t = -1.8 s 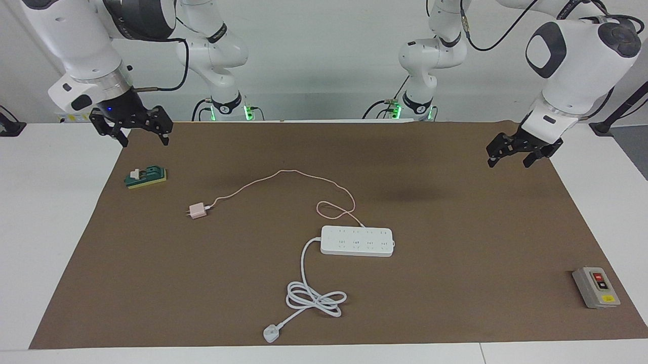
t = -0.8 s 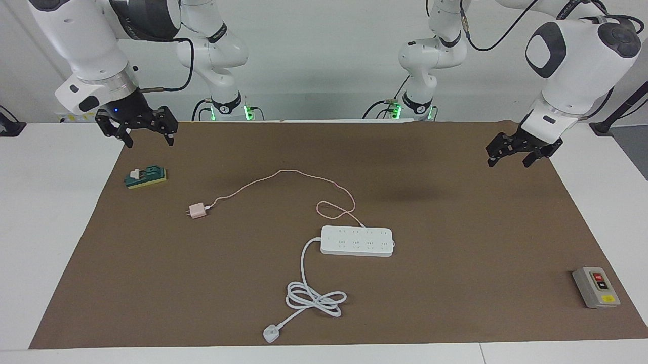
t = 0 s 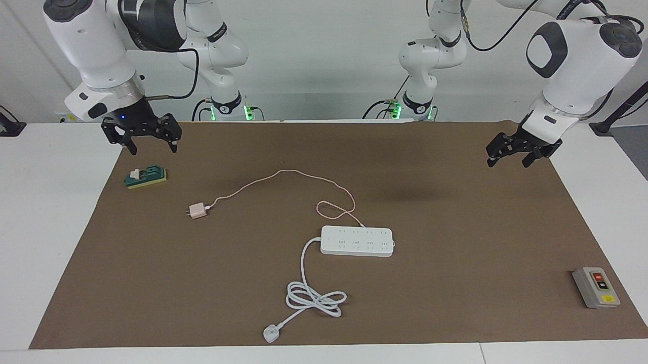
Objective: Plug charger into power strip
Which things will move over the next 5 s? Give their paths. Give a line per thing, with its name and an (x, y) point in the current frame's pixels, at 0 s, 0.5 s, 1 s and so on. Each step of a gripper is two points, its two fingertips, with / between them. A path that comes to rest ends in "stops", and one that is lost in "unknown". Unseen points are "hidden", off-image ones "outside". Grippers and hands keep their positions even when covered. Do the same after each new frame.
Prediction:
robot's left gripper: (490, 163)/(522, 163) (485, 163)/(515, 164) (469, 164)/(492, 168) (444, 168)/(463, 175) (436, 158)/(451, 172) (431, 160)/(436, 177) (425, 164)/(426, 182) (416, 167)/(413, 185) (410, 167)/(405, 188) (410, 167)/(403, 188) (404, 145)/(399, 169)
robot's right gripper: (141, 153)/(178, 151) (142, 153)/(176, 156) (150, 156)/(176, 167) (166, 162)/(184, 179) (174, 185)/(176, 209) (174, 189)/(176, 213) (186, 195)/(195, 218) (189, 201)/(194, 223) stops

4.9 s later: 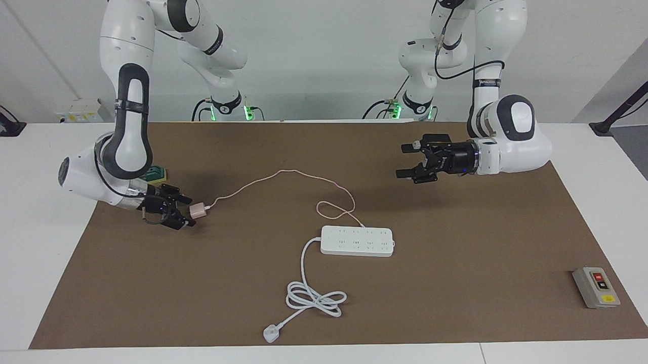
pink charger with cable: (197, 210) (197, 210) (197, 210) (197, 210) (197, 209) (197, 208) (199, 206) (201, 205) (228, 197) (277, 185) (322, 177)
robot's left gripper: (405, 147)/(399, 170) (399, 141)/(391, 164) (385, 142)/(378, 164) (379, 152)/(373, 172) (375, 159)/(369, 179) (373, 164)/(367, 184) (373, 163)/(368, 184) (373, 164)/(368, 185) (376, 161)/(369, 181) (381, 158)/(374, 179) (383, 156)/(375, 177)
robot's right gripper: (192, 202)/(196, 222) (192, 201)/(197, 222) (190, 202)/(194, 222) (192, 201)/(196, 221) (194, 203)/(198, 219) (195, 206)/(197, 216) (197, 205)/(200, 215) (198, 202)/(199, 214) (228, 193)/(229, 207) (274, 182)/(276, 196) (327, 170)/(329, 183)

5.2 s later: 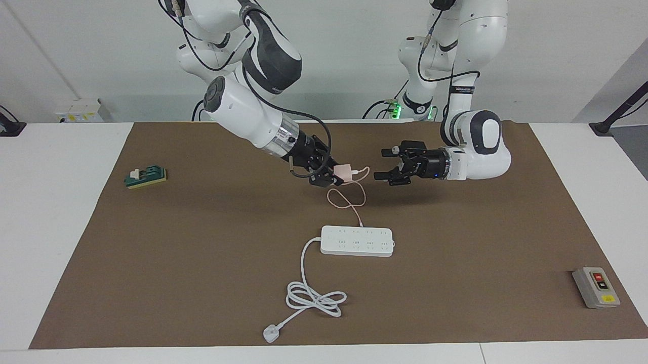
pink charger with cable: (342, 173) (357, 182) (361, 174) stops
robot's left gripper: (385, 153)/(377, 175) (389, 148)/(380, 169) (390, 148)/(381, 168) (392, 155)/(384, 175) (393, 160)/(386, 180) (386, 161)/(380, 180) (377, 160)/(373, 179) (370, 161)/(367, 180) (364, 160)/(362, 179) stops
robot's right gripper: (339, 170)/(341, 183) (353, 178)/(355, 191) (357, 169)/(360, 183) (355, 163)/(358, 177) stops

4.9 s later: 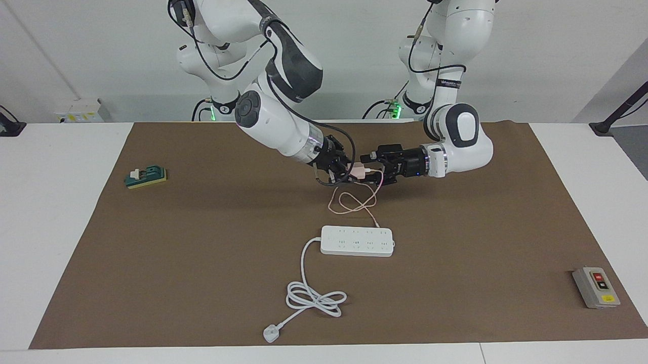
pink charger with cable: (357, 171) (356, 171) (356, 171) (356, 172) (356, 173) (357, 173) (357, 174) (366, 175) (385, 176) (402, 170) (425, 154)
robot's left gripper: (363, 160)/(361, 179) (360, 159)/(359, 178) (358, 158)/(357, 177) (356, 162)/(355, 175) (354, 167)/(354, 174) (354, 167)/(354, 174) (354, 167)/(354, 174) (365, 170)/(365, 177) (384, 172)/(384, 179) (399, 167)/(402, 172) (422, 149)/(428, 152)
robot's right gripper: (351, 166)/(354, 180) (351, 166)/(353, 180) (351, 166)/(353, 180) (351, 166)/(353, 181) (350, 167)/(353, 181) (350, 167)/(353, 181) (348, 165)/(352, 184) (331, 164)/(336, 191) (301, 173)/(306, 200) (254, 188)/(267, 211) (209, 184)/(229, 202)

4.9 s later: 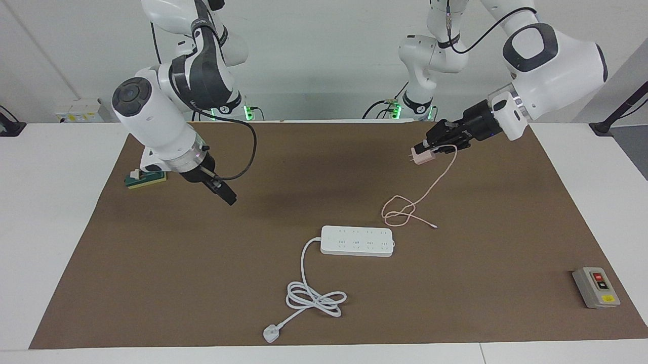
pink charger with cable: (423, 155) (442, 152) (462, 156) (472, 158) (477, 157) (480, 156) (479, 154) (483, 153) (491, 153) (490, 160) (477, 167)
robot's left gripper: (419, 150)/(425, 153) (436, 149)/(445, 149) (458, 154)/(468, 154) (464, 155)/(475, 155) (471, 154)/(482, 155) (473, 152)/(484, 153) (474, 150)/(485, 151) (479, 151)/(491, 151) (485, 149)/(497, 147) (484, 158)/(494, 154) (469, 168)/(475, 161)
robot's right gripper: (211, 184)/(232, 202) (193, 185)/(219, 197) (196, 184)/(226, 192) (188, 180)/(220, 185) (172, 162)/(206, 162) (160, 151)/(195, 149) (153, 152)/(190, 149) (150, 150)/(187, 147) (134, 151)/(171, 149) (121, 149)/(157, 149) (119, 149)/(156, 148)

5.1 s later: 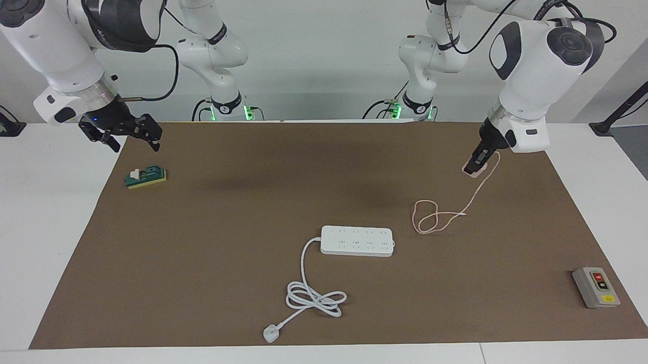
pink charger with cable: (474, 168) (461, 186) (432, 204) (407, 223) (392, 233) (386, 231) (385, 228) stops
robot's left gripper: (470, 170)/(474, 163) (461, 192)/(462, 183) (432, 209)/(432, 200) (399, 234)/(399, 225) (391, 237)/(391, 227) (384, 235)/(384, 225) stops

